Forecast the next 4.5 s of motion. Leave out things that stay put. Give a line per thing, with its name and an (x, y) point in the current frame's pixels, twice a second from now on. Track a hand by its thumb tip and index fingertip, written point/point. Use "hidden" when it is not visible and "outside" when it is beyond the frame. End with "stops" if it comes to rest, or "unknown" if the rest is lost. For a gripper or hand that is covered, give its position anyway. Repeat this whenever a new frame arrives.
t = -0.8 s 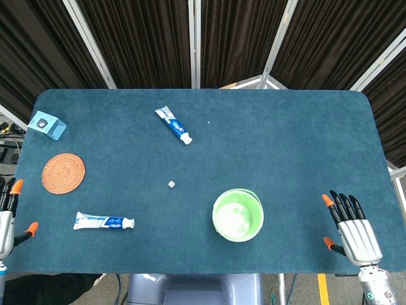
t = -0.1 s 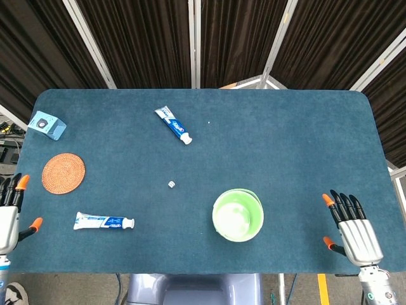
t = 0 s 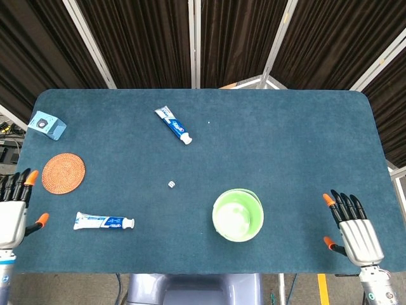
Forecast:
small white die: (171, 184) (171, 184) (171, 184) (171, 184) (171, 184) hidden hidden hidden (205, 174) (230, 170)
left robot hand: (47, 214)/(36, 171) (106, 190)/(114, 165) (146, 190)/(161, 167) (162, 189)/(174, 171) (172, 186)/(180, 175) (174, 182)/(180, 176) (170, 179)/(178, 170) (169, 174)/(182, 155) (153, 176)/(167, 149) (130, 186)/(140, 157)
right robot hand: (325, 238)/(324, 194) (328, 236)/(329, 192) (336, 233)/(340, 189) (337, 231)/(343, 187) (338, 230)/(344, 186) (337, 230)/(343, 186) (336, 231)/(342, 187) (335, 233)/(340, 188) (333, 234)/(338, 189) (333, 234)/(337, 190)

